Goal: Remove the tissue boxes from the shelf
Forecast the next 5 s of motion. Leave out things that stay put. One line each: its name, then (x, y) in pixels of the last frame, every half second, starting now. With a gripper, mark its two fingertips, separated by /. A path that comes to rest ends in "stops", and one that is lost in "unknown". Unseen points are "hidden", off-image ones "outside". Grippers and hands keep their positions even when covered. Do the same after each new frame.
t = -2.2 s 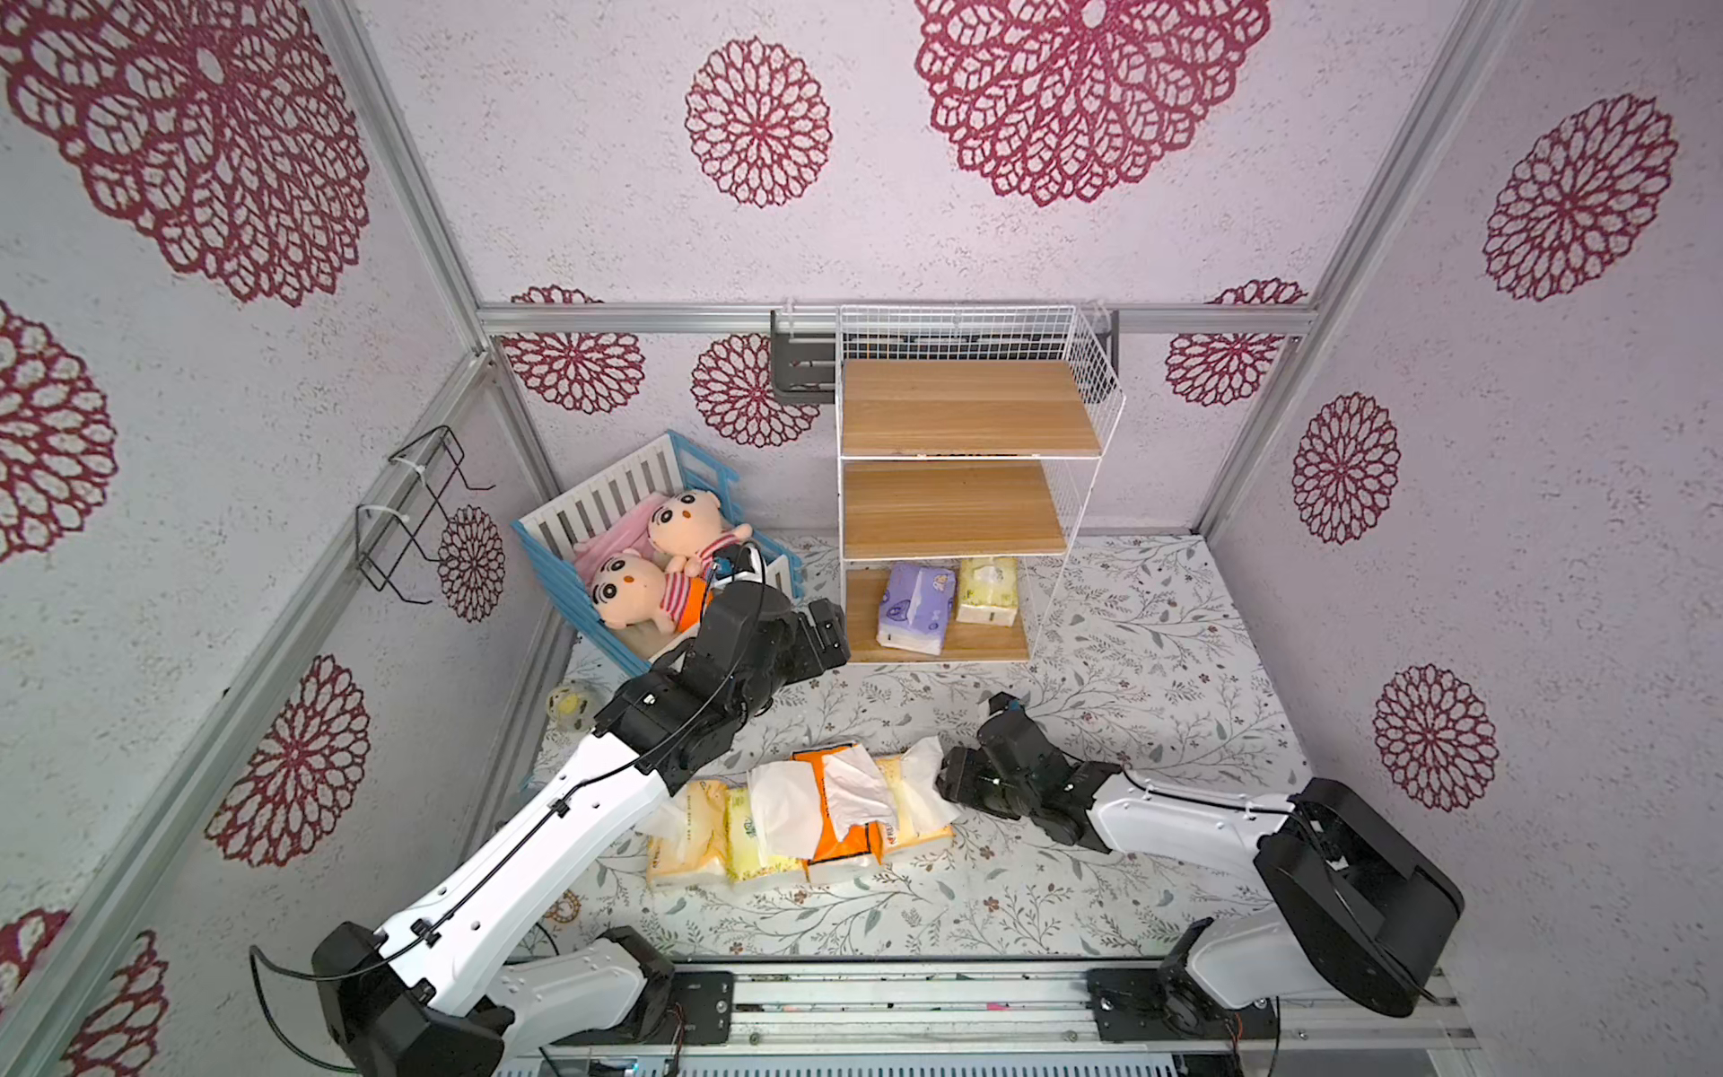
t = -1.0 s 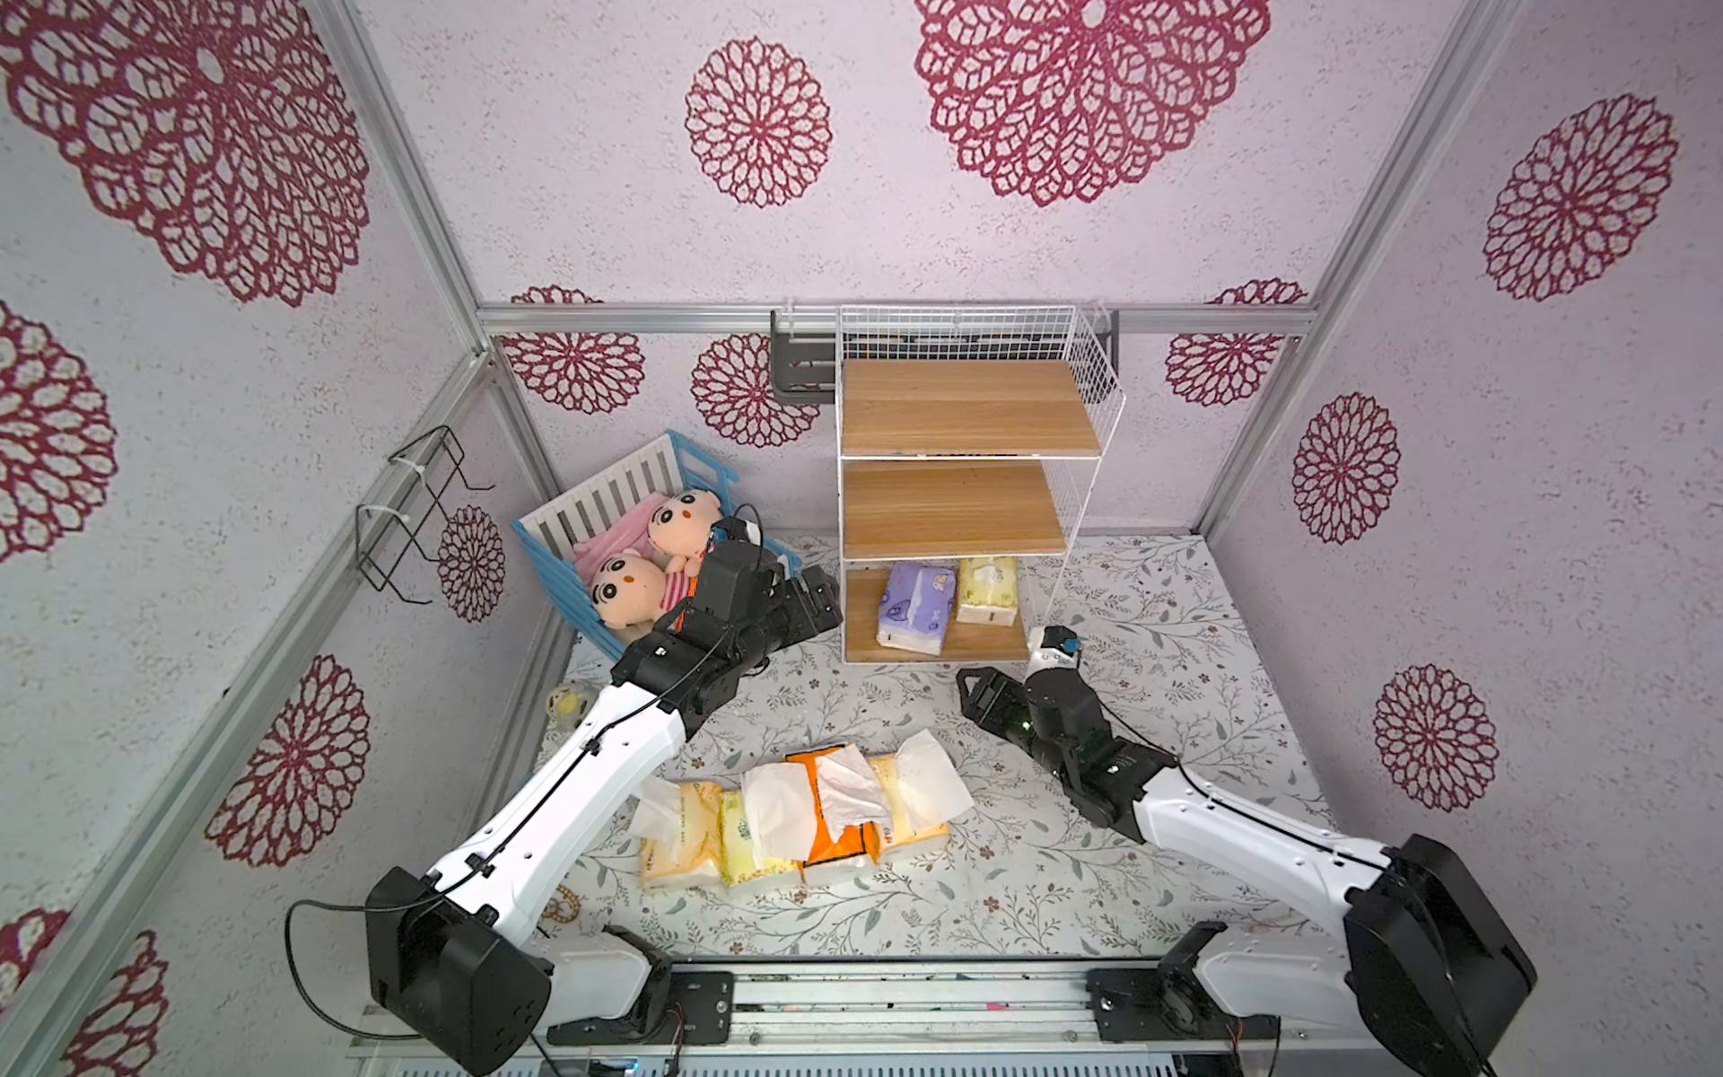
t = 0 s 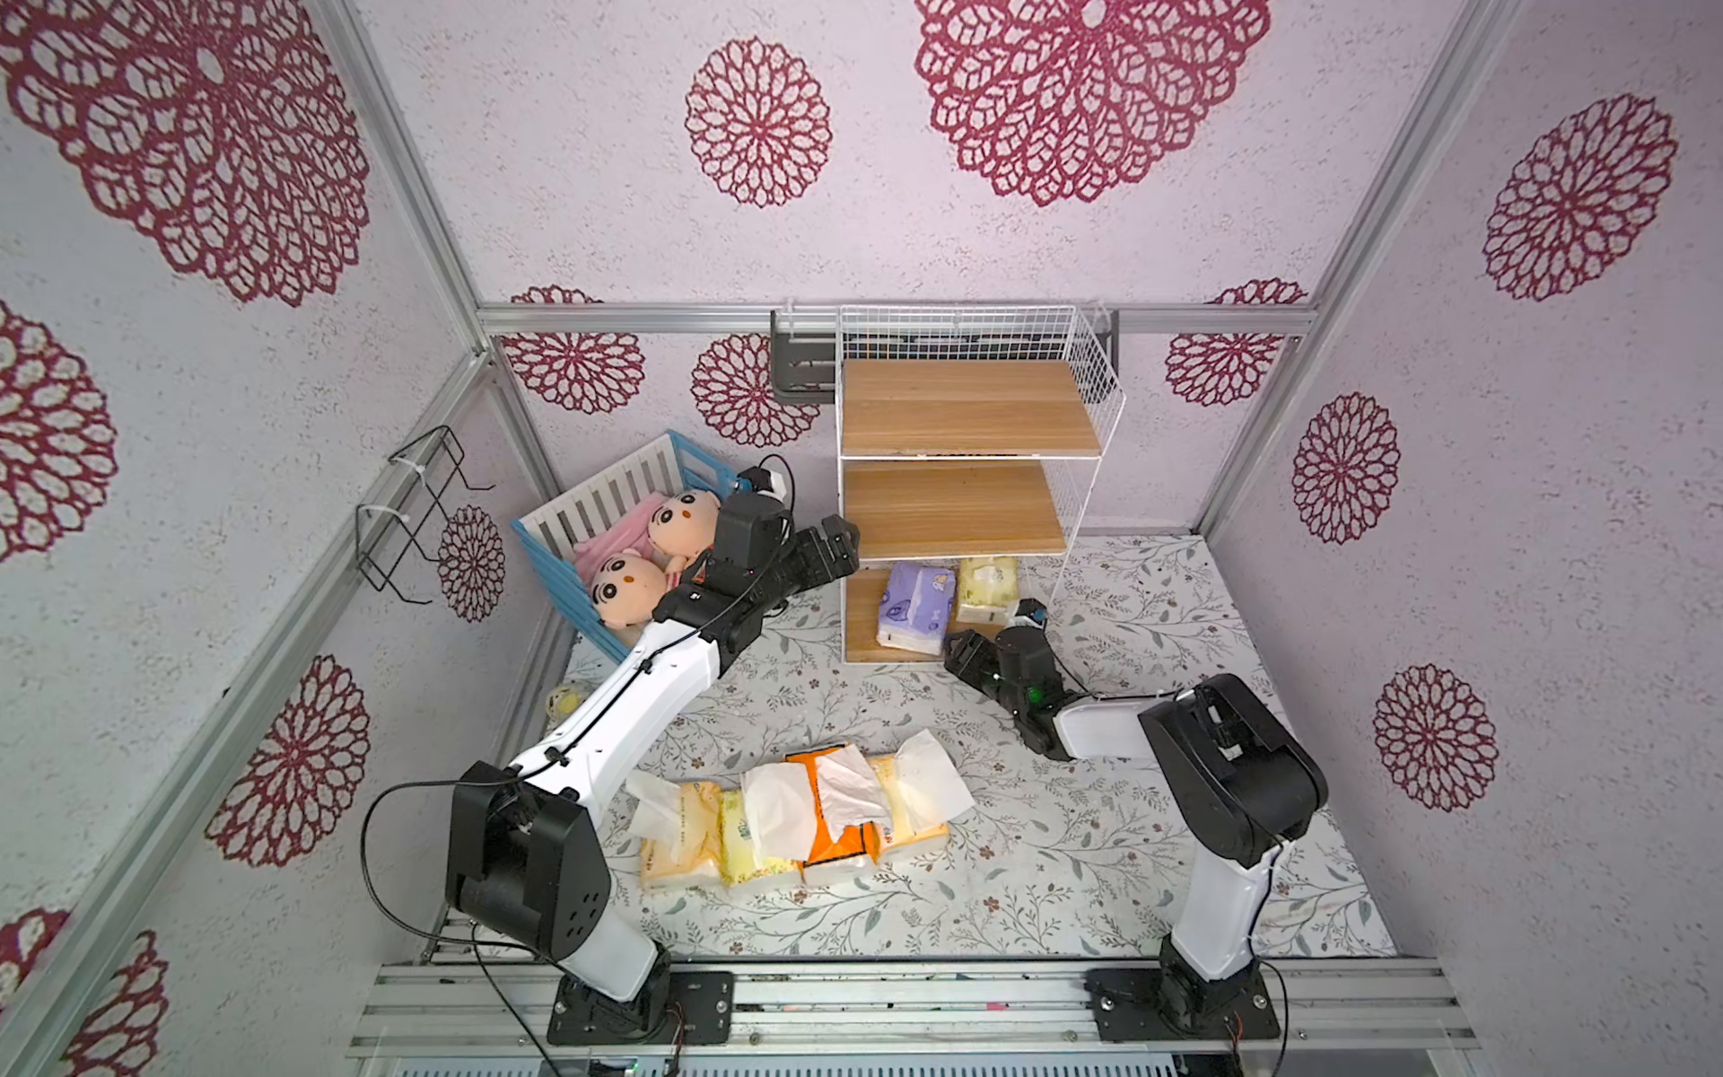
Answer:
purple tissue pack: (915, 606) (915, 606) (915, 603) (905, 609) (912, 609) (948, 658) (990, 718) (993, 759) (980, 784) (964, 794) (971, 799)
robot's left gripper: (795, 553)/(855, 531) (796, 553)/(855, 531) (799, 554)/(858, 531) (800, 557)/(858, 533) (786, 556)/(846, 532) (777, 578)/(841, 554) (774, 591)/(840, 565) (785, 596)/(853, 572) stops
robot's right gripper: (945, 638)/(974, 656) (927, 622)/(955, 639) (924, 621)/(948, 636) (928, 627)/(932, 630) (943, 621)/(947, 623) (981, 676)/(985, 678) (1038, 726)/(1043, 727) (1027, 780)/(1032, 781) (1005, 809)/(1010, 810) (978, 816)/(1009, 825) (972, 729)/(1028, 744)

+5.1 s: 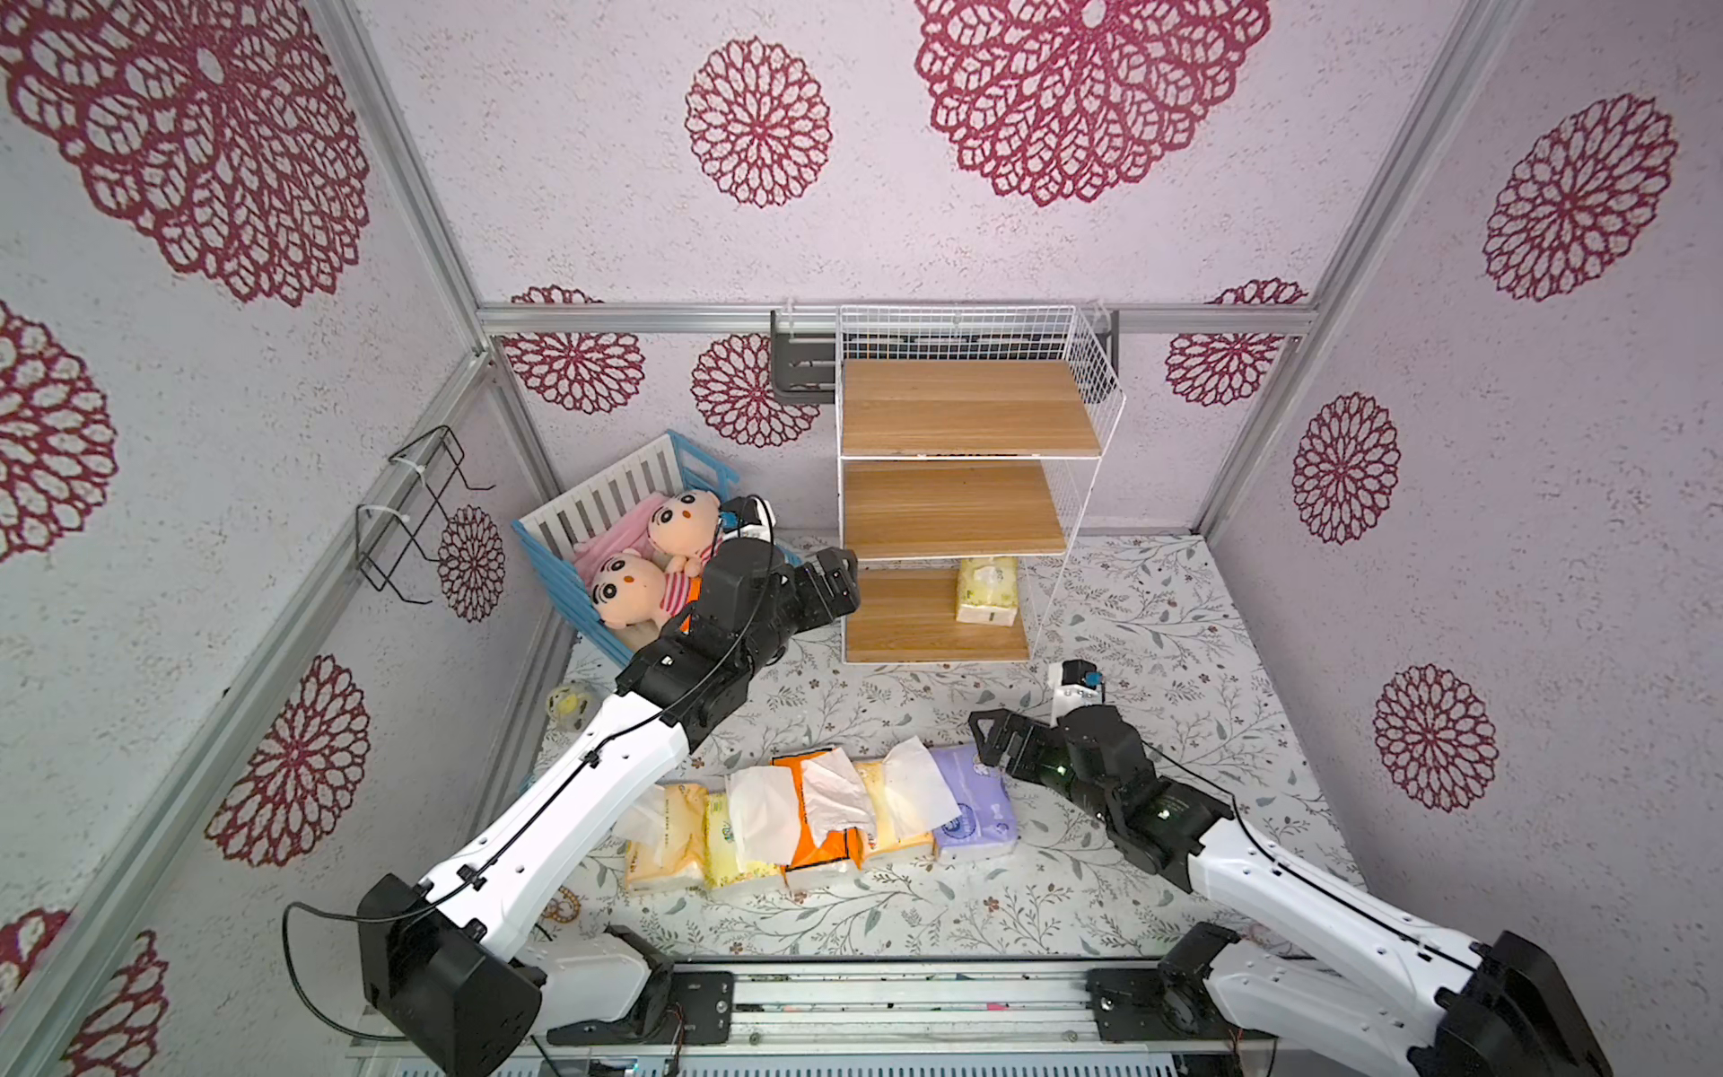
pale yellow tissue pack: (988, 590) (988, 590) (988, 588) (988, 584) (986, 581) (983, 582) (993, 609) (1024, 666) (1055, 723) (1052, 749) (1040, 757)
robot's left gripper: (786, 580)/(851, 557) (799, 547)/(858, 523) (812, 535)/(873, 514) (818, 537)/(880, 522) (821, 541)/(883, 527) (821, 546)/(882, 532) (812, 547)/(874, 529) (785, 552)/(849, 531) (741, 582)/(810, 558) (712, 609)/(783, 582) (713, 613)/(783, 585)
robot's right gripper: (971, 719)/(1025, 734) (961, 655)/(1002, 681) (946, 607)/(981, 637) (946, 602)/(983, 633) (954, 597)/(984, 623) (966, 607)/(968, 609) (970, 630)/(971, 631) (989, 680)/(991, 681) (1042, 742)/(1043, 743) (1030, 801)/(1038, 805) (1026, 740)/(1061, 756)

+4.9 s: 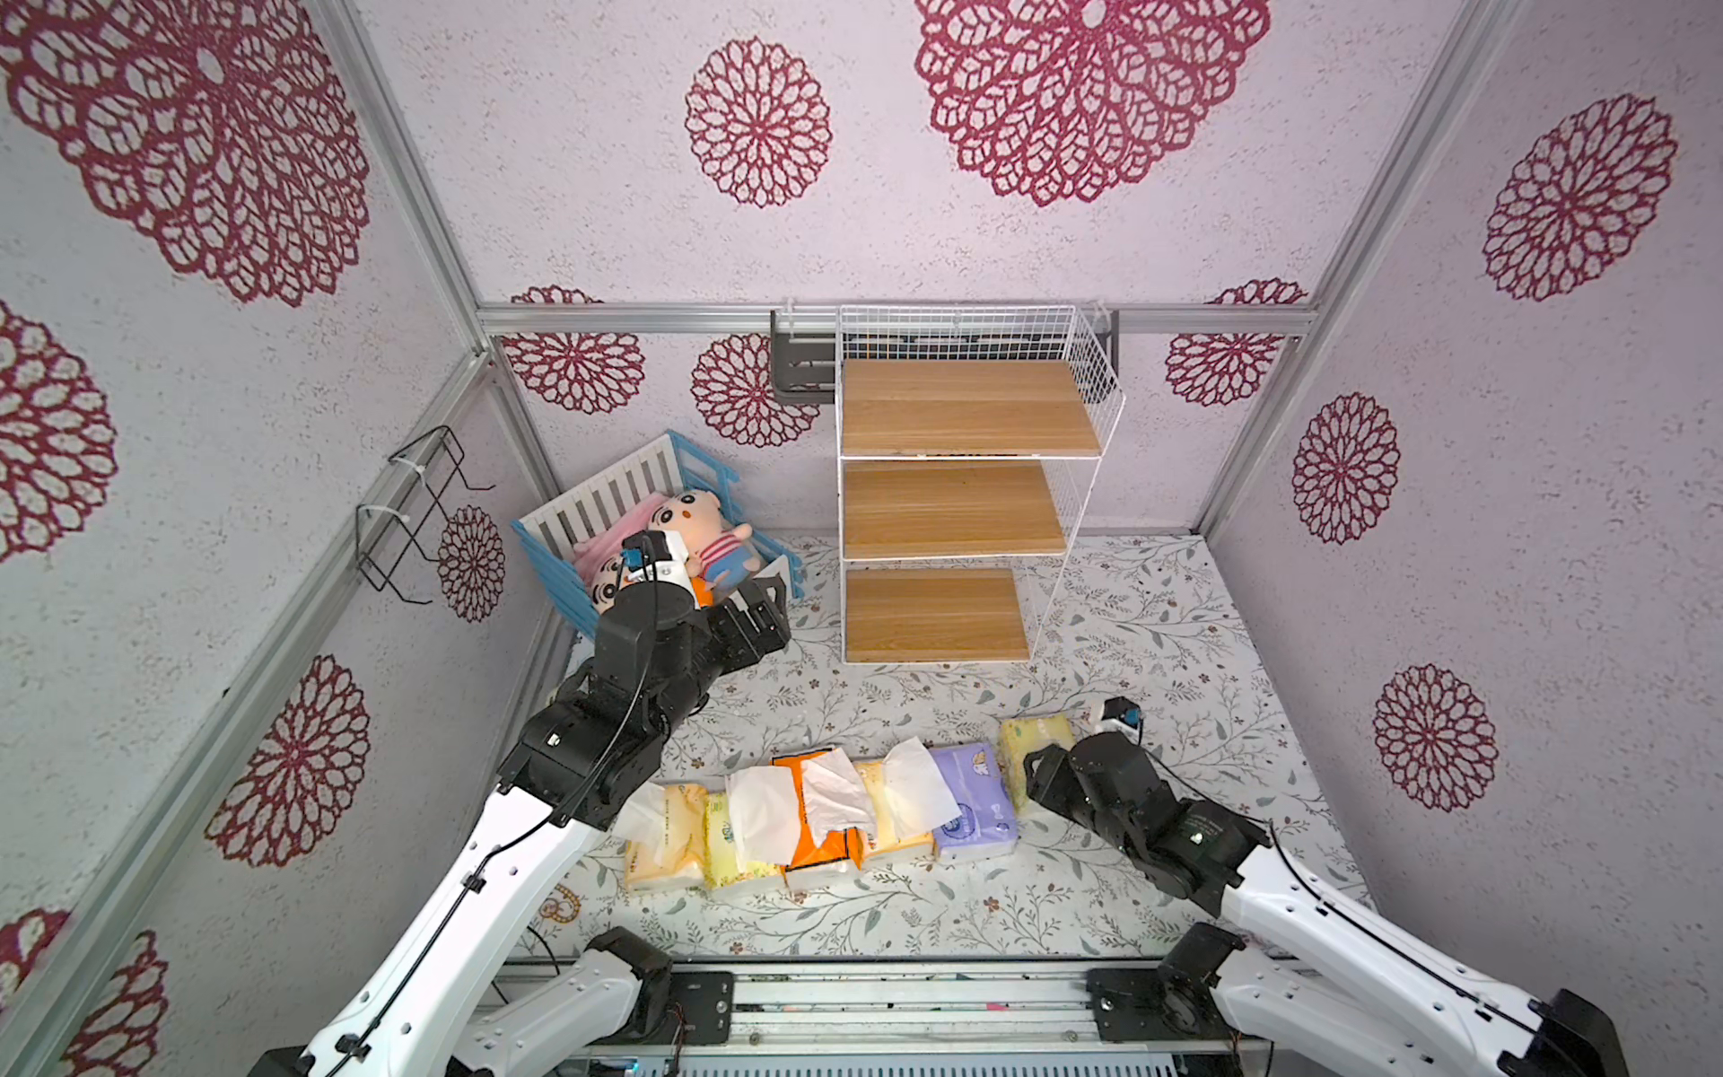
robot's left gripper: (712, 613)/(782, 584) (718, 615)/(787, 587) (729, 611)/(798, 584) (711, 610)/(783, 585) (636, 631)/(721, 623) (607, 653)/(685, 642) (607, 663)/(681, 649) (596, 655)/(669, 640) (603, 683)/(673, 669) (580, 665)/(648, 645) (588, 669)/(655, 651)
robot's right gripper: (1026, 761)/(1058, 778) (1022, 709)/(1065, 720) (1020, 695)/(1061, 702) (1017, 708)/(1066, 720) (1064, 622)/(1129, 642) (1092, 638)/(1163, 649) (1103, 654)/(1174, 667) stops

